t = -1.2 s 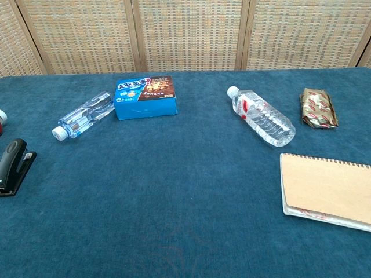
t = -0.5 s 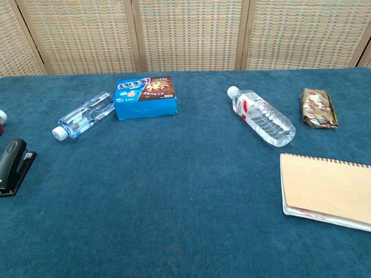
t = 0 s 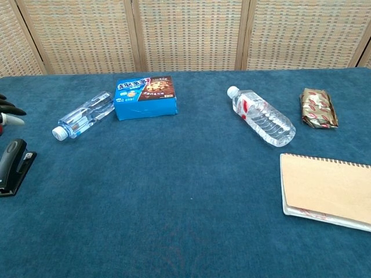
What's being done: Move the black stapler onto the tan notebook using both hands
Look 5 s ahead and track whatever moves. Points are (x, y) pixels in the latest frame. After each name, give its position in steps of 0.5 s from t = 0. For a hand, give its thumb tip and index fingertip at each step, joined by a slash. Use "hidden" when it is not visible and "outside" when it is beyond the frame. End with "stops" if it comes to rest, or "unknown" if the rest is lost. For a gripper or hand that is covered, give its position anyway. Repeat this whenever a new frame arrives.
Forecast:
black stapler: (14, 167) (14, 167) (14, 162) (42, 139) (143, 155) (197, 174) (205, 179) stops
left robot hand: (0, 142)/(24, 123) (0, 165)/(48, 160) (0, 181)/(22, 171) (32, 160)/(51, 149) (133, 173)/(150, 168) (178, 186)/(232, 192) (148, 135)/(219, 116) outside outside outside outside
right robot hand: outside outside outside outside outside outside outside outside outside (264, 168)/(187, 126) (229, 189)/(167, 168)

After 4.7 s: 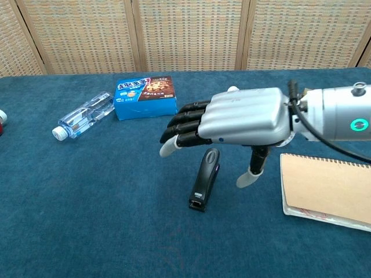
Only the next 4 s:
black stapler: (205, 179) (205, 179) (208, 181) (227, 152) (297, 140) (327, 174) (329, 193) stops
right robot hand: (238, 185)/(162, 155) (223, 192)/(171, 177) (210, 196)/(191, 189) (220, 166)/(202, 155) (287, 154)/(270, 138) (316, 185)/(297, 162) (332, 212)/(284, 165) (347, 182)/(292, 124) outside

